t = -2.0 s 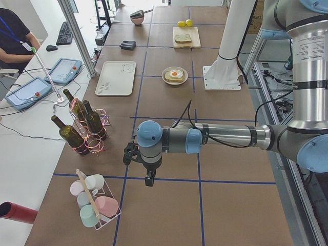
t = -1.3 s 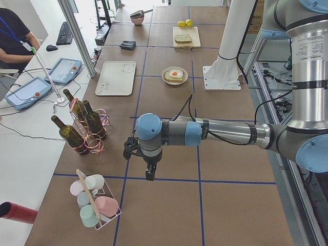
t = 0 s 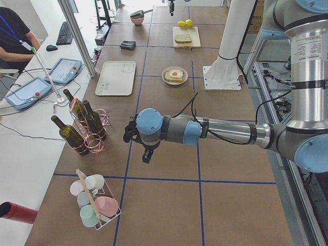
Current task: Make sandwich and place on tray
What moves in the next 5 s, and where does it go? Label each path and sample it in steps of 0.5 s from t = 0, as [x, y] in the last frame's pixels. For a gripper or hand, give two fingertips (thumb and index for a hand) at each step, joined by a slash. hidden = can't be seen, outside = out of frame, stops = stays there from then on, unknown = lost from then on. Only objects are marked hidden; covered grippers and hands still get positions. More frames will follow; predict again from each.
plain bread slice: [183, 38] [183, 38] [183, 38] [183, 38] [183, 38] [183, 38] [182, 39] [179, 44] [177, 50] [176, 59] [175, 68]
robot's left gripper: [149, 158]/[155, 141] [147, 153]/[152, 135] [147, 145]/[152, 128] stops
robot's right gripper: [173, 18]/[172, 15] [177, 29]/[178, 26] [183, 36]/[183, 33] [184, 38]/[184, 36] [184, 38]/[184, 37] [184, 38]/[184, 37] [184, 37]/[184, 36] [182, 38]/[182, 38] [178, 49]/[178, 49] [179, 64]/[179, 64] [178, 69]/[178, 69]

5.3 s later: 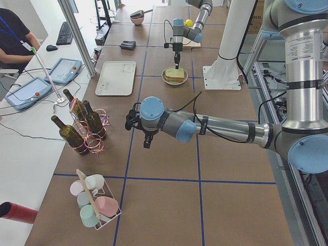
round plate with egg toast: [175, 76] [175, 76] [175, 76] [175, 76] [175, 76] [175, 76] [175, 76] [175, 76] [175, 76] [174, 74] [161, 71]
robot's left gripper: [148, 144]/[153, 127] [148, 142]/[152, 125] [150, 128]/[154, 112] [160, 105]/[162, 91] [172, 91]/[171, 80] [174, 88]/[173, 82] [177, 87]/[176, 82] [176, 87]/[176, 83] [177, 86]/[176, 83] [177, 83]/[176, 83] [173, 76]/[173, 76]
robot's right gripper: [177, 71]/[177, 70] [176, 70]/[177, 70] [172, 60]/[175, 59] [164, 44]/[167, 44] [162, 34]/[165, 33] stops

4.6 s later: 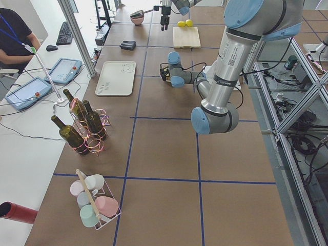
plain bread slice: hidden hidden hidden [127, 66] [120, 70] [117, 73] [117, 74] [118, 74] stops
round plate with egg toast: [174, 74] [157, 71] [140, 68] [127, 68] [120, 72] [117, 75] [118, 76] stops
human hand on the left: outside outside outside outside [9, 25]/[12, 27] outside outside outside outside [16, 27]/[19, 29] [20, 32]/[23, 34]
human hand on the right: outside outside outside outside outside outside outside outside outside [24, 44]/[25, 48] [31, 41]/[33, 43]
robot's left gripper: [177, 82]/[176, 81] [170, 75]/[170, 74] [153, 72]/[152, 72] [134, 74]/[134, 74] [128, 80]/[127, 79] [128, 80]/[128, 80] [130, 82]/[128, 80] [135, 85]/[133, 83] [142, 94]/[141, 90] [140, 112]/[142, 104] [140, 139]/[148, 126]
robot's right gripper: [163, 32]/[166, 32] [163, 32]/[166, 32] [163, 32]/[166, 32] [163, 32]/[166, 32] [163, 32]/[166, 32] [163, 32]/[166, 32] [163, 32]/[166, 32] [161, 30]/[164, 30] [160, 25]/[162, 24] [162, 19]/[163, 17] [167, 13]/[166, 10]

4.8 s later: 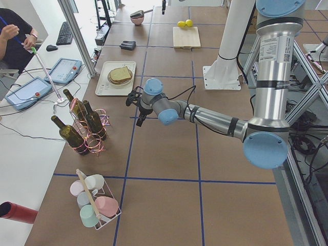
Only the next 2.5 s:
human hand on the left: [16, 27]/[19, 29] [23, 37]/[27, 39] [31, 46]/[35, 48] [37, 54]/[41, 56] stops
human hand on the right: [24, 44]/[25, 48] [38, 37]/[40, 39] [51, 30]/[55, 29] [63, 24]/[67, 22] stops
robot's left gripper: [139, 124]/[145, 112] [144, 150]/[153, 137] [153, 167]/[160, 152] [154, 170]/[161, 154] [147, 169]/[156, 153] [146, 168]/[154, 151]
robot's right gripper: [164, 16]/[164, 13] [170, 11]/[170, 8] [175, 12]/[174, 8] stops

